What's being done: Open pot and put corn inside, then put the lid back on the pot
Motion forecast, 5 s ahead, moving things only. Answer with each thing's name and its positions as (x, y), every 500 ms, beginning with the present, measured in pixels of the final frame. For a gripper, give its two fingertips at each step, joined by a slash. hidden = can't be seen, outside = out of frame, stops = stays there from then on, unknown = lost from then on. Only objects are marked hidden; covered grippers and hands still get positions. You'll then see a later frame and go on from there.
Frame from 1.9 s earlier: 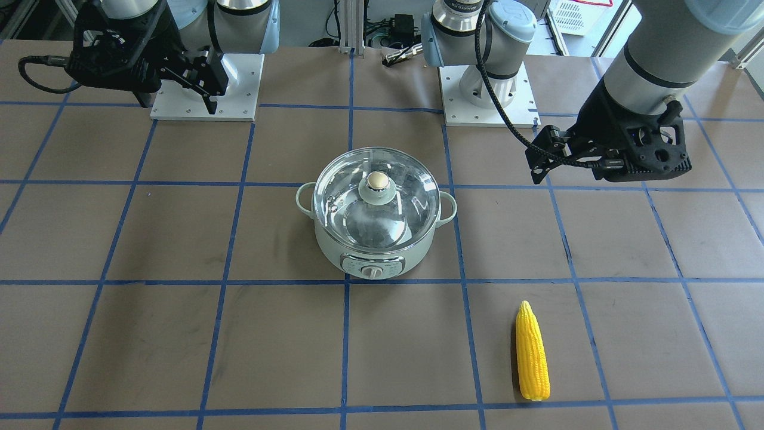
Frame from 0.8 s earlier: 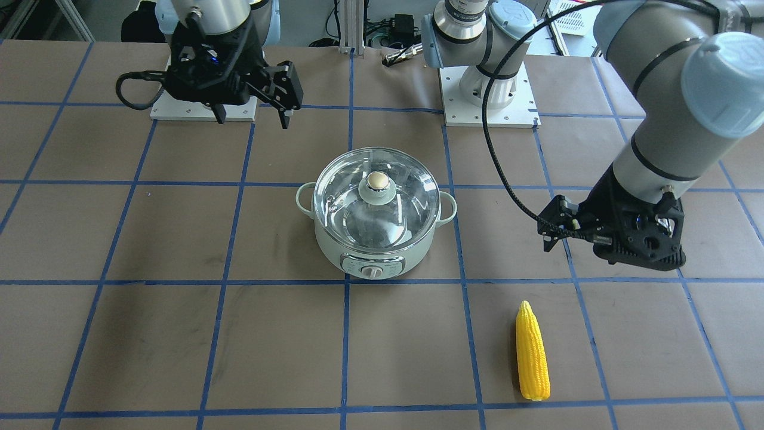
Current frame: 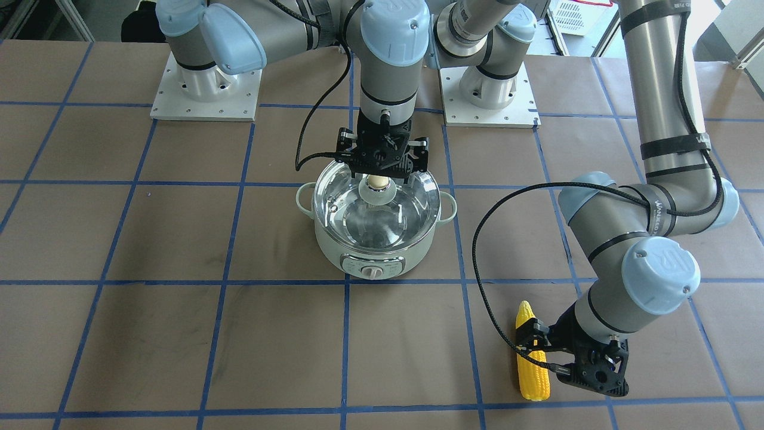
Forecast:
glass pot lid with knob: (376, 197) (376, 197) (376, 197) (348, 182) (300, 156) (259, 134) (249, 131) (240, 128) (233, 125) (233, 125) (244, 129)
yellow corn cob: (531, 351) (532, 350) (532, 349) (526, 327) (515, 290) (499, 256) (458, 238) (417, 221) (387, 209) stops
robot's left gripper: (572, 371)/(522, 357) (562, 375)/(515, 365) (548, 375)/(511, 368) (539, 361)/(517, 359) (554, 320)/(531, 319) (510, 274)/(492, 275) (429, 215)/(411, 214) (399, 201)/(383, 200) (392, 208)/(376, 207) (401, 207)/(368, 206) (424, 202)/(376, 201)
robot's right gripper: (398, 186)/(351, 178) (397, 193)/(354, 185) (390, 194)/(362, 189) (384, 192)/(358, 187) (350, 159)/(322, 153) (267, 109)/(236, 103) (249, 101)/(217, 95) stops

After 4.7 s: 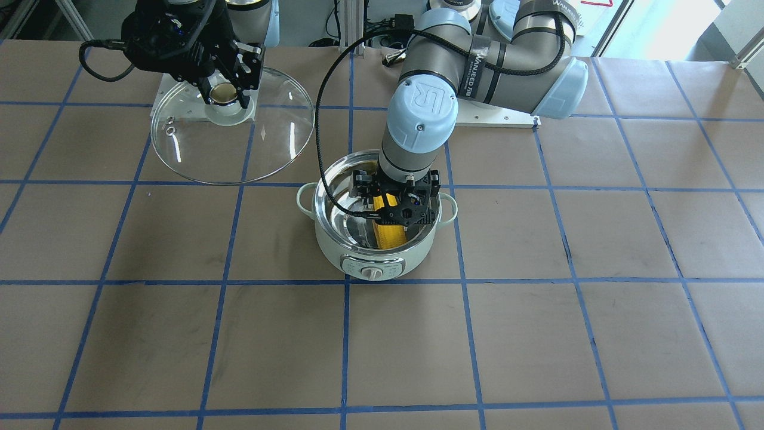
glass pot lid with knob: (233, 125) (251, 131) (270, 136) (330, 162) (363, 179) (376, 189) (378, 193) stops
robot's left gripper: (410, 203)/(365, 202) (444, 205)/(394, 203) (531, 198)/(474, 197) (569, 187)/(509, 189) (569, 183)/(510, 185) (570, 183)/(510, 185) (567, 184)/(508, 185) stops
robot's right gripper: (247, 100)/(215, 95) (249, 101)/(217, 96) (284, 116)/(254, 110) (360, 155)/(332, 149) (388, 170)/(362, 164) (391, 178)/(366, 172) (385, 183)/(360, 177) (384, 185)/(359, 179) (386, 192)/(362, 187) stops

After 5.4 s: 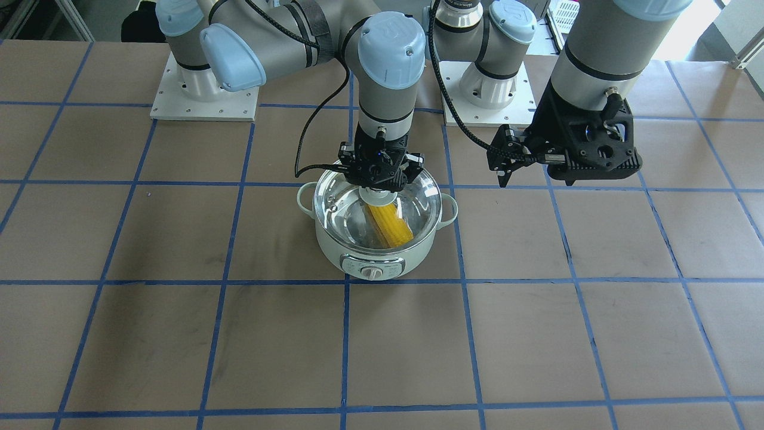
robot's right gripper: (386, 195)/(362, 190) (387, 194)/(363, 189) (388, 193)/(363, 187) (389, 194)/(360, 187) (383, 183)/(334, 173) (297, 137)/(240, 126) (235, 109)/(175, 98) stops

